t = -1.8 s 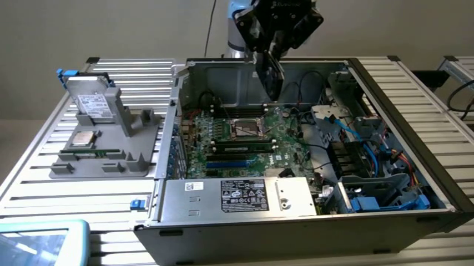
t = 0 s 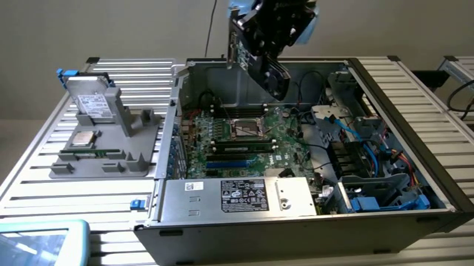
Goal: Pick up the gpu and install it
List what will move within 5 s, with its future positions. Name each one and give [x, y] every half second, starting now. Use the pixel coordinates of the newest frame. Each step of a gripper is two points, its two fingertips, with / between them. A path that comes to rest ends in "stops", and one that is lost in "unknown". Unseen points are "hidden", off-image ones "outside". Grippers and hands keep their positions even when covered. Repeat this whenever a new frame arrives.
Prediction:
graphics card with black cooler: [260, 68] [258, 68] [256, 68] [255, 68] [253, 69] [252, 70] [251, 71] [250, 72] [249, 73] stops
gripper: [265, 66]/[257, 68] [264, 67]/[257, 69] [263, 67]/[256, 70] [262, 68]/[256, 72] [261, 69]/[256, 73] [260, 69]/[255, 74] [259, 70]/[256, 75] [258, 71]/[256, 76] stops

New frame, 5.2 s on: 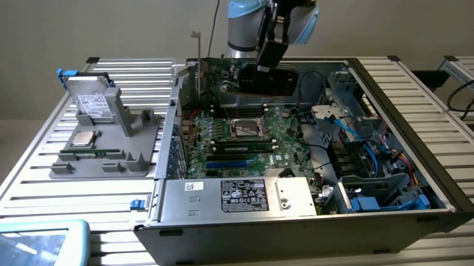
graphics card with black cooler: [249, 77] [249, 78] [249, 80] [249, 83] [250, 86] [250, 89] [250, 90] [249, 91] [247, 91] [243, 91] [241, 94]
gripper: [257, 74]/[258, 79] [257, 74]/[258, 80] [260, 75]/[261, 80] [264, 76]/[265, 82] [260, 80]/[261, 86] [259, 83]/[260, 89] [259, 84]/[260, 89] [259, 84]/[260, 90] [256, 83]/[257, 89] [252, 84]/[253, 89] [249, 88]/[249, 93]

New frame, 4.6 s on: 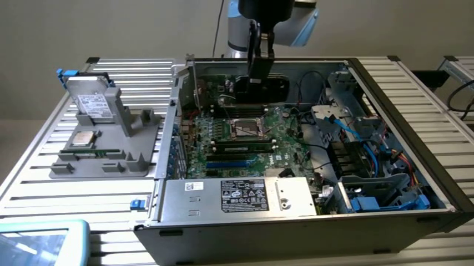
graphics card with black cooler: [242, 91] [241, 95] [240, 99] [240, 101] [239, 102] [239, 104] [239, 105] [238, 108] [238, 113] [237, 117] [236, 122]
gripper: [251, 85]/[252, 90] [248, 89]/[249, 94] [248, 93]/[248, 98] [248, 97]/[248, 102] [247, 99]/[248, 104] [247, 99]/[248, 105] [247, 99]/[248, 105] [247, 100]/[247, 106] [246, 104]/[247, 109] [247, 111]/[247, 117] [245, 116]/[246, 122]

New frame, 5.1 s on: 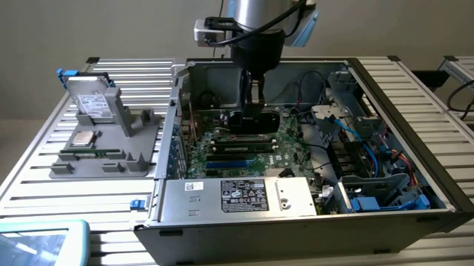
graphics card with black cooler: [236, 123] [235, 127] [235, 131] [234, 135] [233, 139] [232, 144] [230, 146] [228, 149] [227, 151] stops
gripper: [244, 117]/[245, 123] [243, 121]/[244, 127] [243, 124]/[243, 130] [242, 127]/[242, 133] [241, 133]/[242, 139] [240, 137]/[241, 143] [239, 140]/[239, 146] [237, 142]/[237, 148] [234, 143]/[235, 150] stops

